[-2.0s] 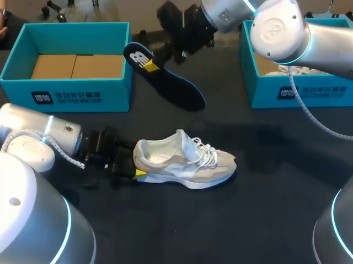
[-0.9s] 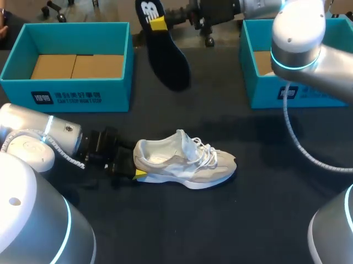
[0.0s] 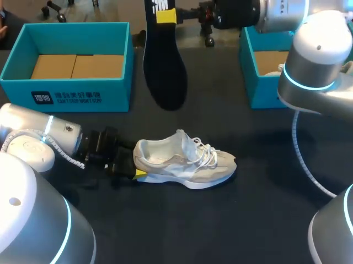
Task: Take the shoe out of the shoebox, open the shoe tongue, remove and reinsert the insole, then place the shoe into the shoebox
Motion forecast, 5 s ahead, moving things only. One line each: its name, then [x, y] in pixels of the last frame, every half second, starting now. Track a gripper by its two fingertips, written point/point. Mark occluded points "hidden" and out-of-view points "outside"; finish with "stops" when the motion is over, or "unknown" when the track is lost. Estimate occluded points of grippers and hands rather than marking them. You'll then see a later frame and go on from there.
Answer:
black and blue insole: [164, 52] [171, 60] [177, 71] [187, 73] [204, 72] [212, 78] [219, 87] [224, 94] stops
robot's left gripper: [147, 154]/[146, 174] [147, 154]/[146, 174] [147, 154]/[146, 174] [147, 154]/[146, 174] [147, 154]/[146, 174] [147, 154]/[146, 174] [147, 154]/[146, 174] [147, 154]/[146, 174] [147, 154]/[146, 174] [143, 151]/[140, 173] [132, 144]/[127, 167]
robot's right gripper: [156, 18]/[156, 18] [162, 22]/[162, 22] [166, 37]/[167, 37] [169, 38]/[169, 38] [188, 31]/[188, 31] [208, 32]/[208, 33] [209, 46]/[209, 46] [213, 50]/[213, 51] [212, 54]/[212, 54] stops

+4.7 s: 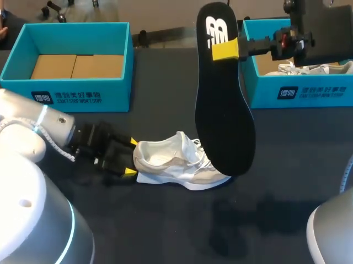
robot's left gripper: [138, 150]/[135, 172] [129, 141]/[123, 165] [128, 136]/[121, 159] [128, 138]/[120, 161] [136, 137]/[130, 162] [137, 138]/[131, 163] [139, 134]/[133, 159] [142, 133]/[136, 157] [155, 130]/[148, 156] [169, 128]/[164, 152] [177, 131]/[172, 153]

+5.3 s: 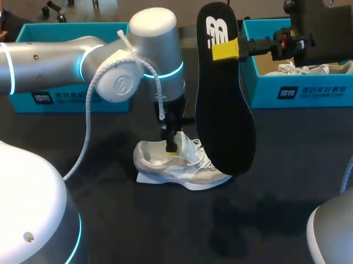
white and beige sneaker: [183, 163] [180, 160] [178, 156] [175, 152] [171, 148] [174, 148] [174, 149] [181, 151] [183, 158] [185, 164] [186, 169]
robot's left gripper: [179, 137]/[174, 154] [176, 147]/[176, 150] [173, 146]/[172, 147] [174, 135]/[172, 135] [175, 131]/[173, 132] [180, 133]/[178, 133] [179, 132]/[177, 132] [187, 137]/[185, 137] [191, 145]/[189, 144] [192, 156]/[191, 156] [204, 156]/[189, 153]

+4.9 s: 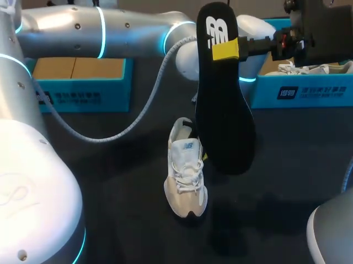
black and blue insole: [224, 95] [235, 91] [246, 88] [272, 88] [303, 88] [303, 75] [295, 68] [294, 65] [288, 65] [276, 59] [264, 52]
robot's left gripper: [200, 159]/[189, 156] [224, 145]/[194, 142] [229, 121]/[198, 124] [228, 93]/[196, 103] [214, 70]/[185, 88] [203, 61]/[179, 85] [199, 63]/[178, 88] [199, 57]/[178, 84] [195, 45]/[182, 75] [192, 41]/[185, 72] [198, 42]/[196, 74]
robot's right gripper: [212, 54]/[212, 54] [212, 54]/[212, 54] [226, 48]/[226, 48] [269, 41]/[269, 42] [294, 41]/[294, 42] [293, 29]/[292, 30] [279, 27]/[279, 28] [274, 25]/[274, 26] [271, 27]/[271, 28] [260, 22]/[259, 23] [251, 21]/[251, 23]

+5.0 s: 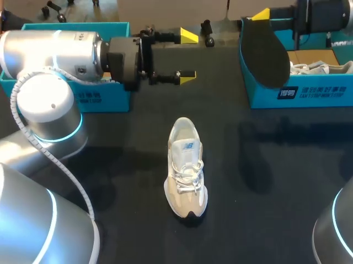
black and blue insole: [264, 52] [255, 53] [247, 55] [239, 58] [235, 64] [237, 64] [231, 64] [218, 62] [209, 60] [204, 60] [199, 61]
robot's left gripper: [198, 42]/[196, 74] [208, 44]/[209, 76] [215, 45]/[216, 78] [223, 44]/[224, 74] [232, 52]/[231, 65] [233, 60]/[233, 62] [228, 61]/[228, 63] [214, 57]/[214, 59] [204, 53]/[205, 55] [197, 54]/[198, 56] [196, 56]/[196, 58]
robot's right gripper: [251, 21]/[251, 23] [245, 24]/[245, 25] [240, 31]/[240, 32] [230, 34]/[230, 35] [226, 41]/[226, 42] [226, 43]/[226, 44] [226, 34]/[229, 59] [232, 32]/[238, 64] [246, 35]/[249, 64] [258, 45]/[259, 72] [266, 45]/[267, 72]

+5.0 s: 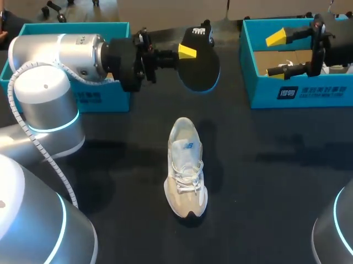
black and blue insole: [199, 61] [194, 64] [190, 68] [188, 67] [190, 60] [192, 58] [193, 62] [196, 70] [199, 77] [204, 81] [210, 83]
robot's left gripper: [196, 56]/[196, 58] [194, 56]/[194, 58] [186, 66]/[186, 69] [183, 63]/[183, 66] [186, 59]/[186, 61] [190, 54]/[190, 56] [190, 54]/[190, 54] [193, 59]/[193, 58] [196, 60]/[196, 59] [202, 65]/[202, 63] [208, 67]/[208, 65]
robot's right gripper: [266, 45]/[267, 72] [270, 45]/[269, 72] [277, 48]/[274, 75] [277, 48]/[274, 75] [277, 48]/[274, 75] [277, 48]/[274, 75] [277, 48]/[274, 75] [277, 48]/[274, 75] [274, 45]/[276, 73] [269, 36]/[279, 64] [260, 26]/[281, 53]

